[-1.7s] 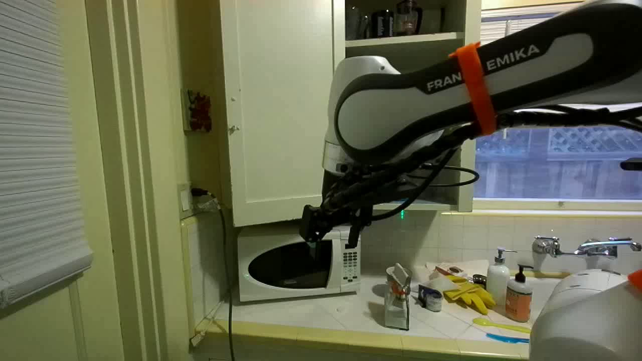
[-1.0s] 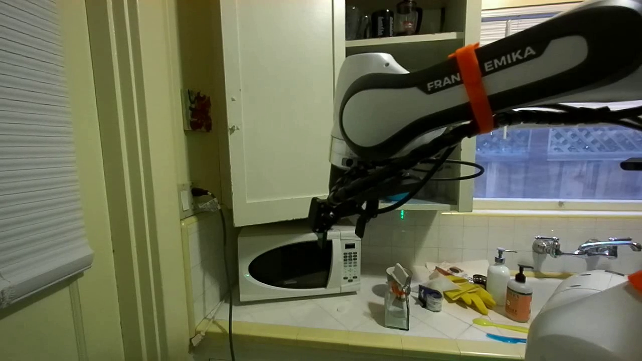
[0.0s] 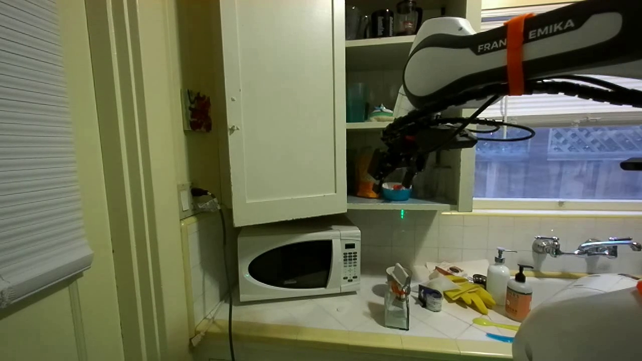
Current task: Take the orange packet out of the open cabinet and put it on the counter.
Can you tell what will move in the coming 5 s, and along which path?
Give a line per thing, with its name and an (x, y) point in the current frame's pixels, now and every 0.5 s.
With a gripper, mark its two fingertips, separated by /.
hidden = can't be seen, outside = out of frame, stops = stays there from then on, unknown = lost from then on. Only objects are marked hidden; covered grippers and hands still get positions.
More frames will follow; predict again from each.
gripper: (405, 188)/(377, 194) (405, 152)/(384, 161) (407, 152)/(384, 159) (413, 151)/(390, 157) (423, 153)/(401, 158) (431, 157)/(408, 164) (415, 159)/(393, 164) (420, 162)/(398, 165) (407, 161)/(386, 164) (415, 158)/(394, 160) (409, 149)/(389, 151)

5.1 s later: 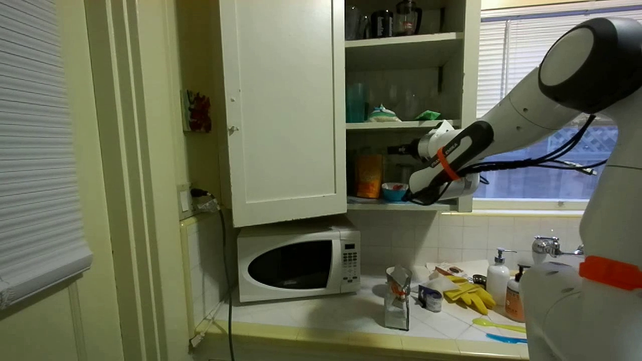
gripper: (410, 150)/(389, 152) (408, 154)/(388, 155) (404, 158)/(385, 159) (400, 149)/(380, 151) (401, 151)/(382, 151) (396, 155)/(377, 155) (393, 160)/(374, 160) (384, 159)/(373, 159) (378, 161)/(378, 161) (373, 162)/(373, 162) (369, 162)/(369, 162)

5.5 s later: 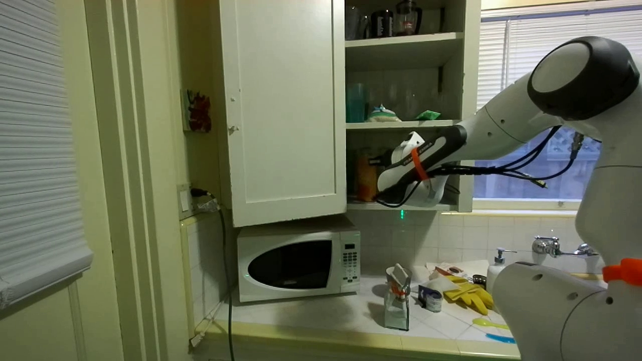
orange packet: (368, 178) (372, 181) (377, 184) (384, 190) (409, 192) (407, 208) (411, 219) (412, 237) (410, 267) (411, 284) (411, 290)
gripper: (370, 162)/(370, 162) (375, 154)/(375, 154) (386, 167)/(385, 167) (394, 171)/(394, 171) (419, 171)/(419, 171) (412, 189)/(412, 189) (414, 192)/(414, 192) (419, 210)/(418, 210) (403, 241)/(402, 241) (397, 257)/(397, 257) (401, 252)/(400, 252)

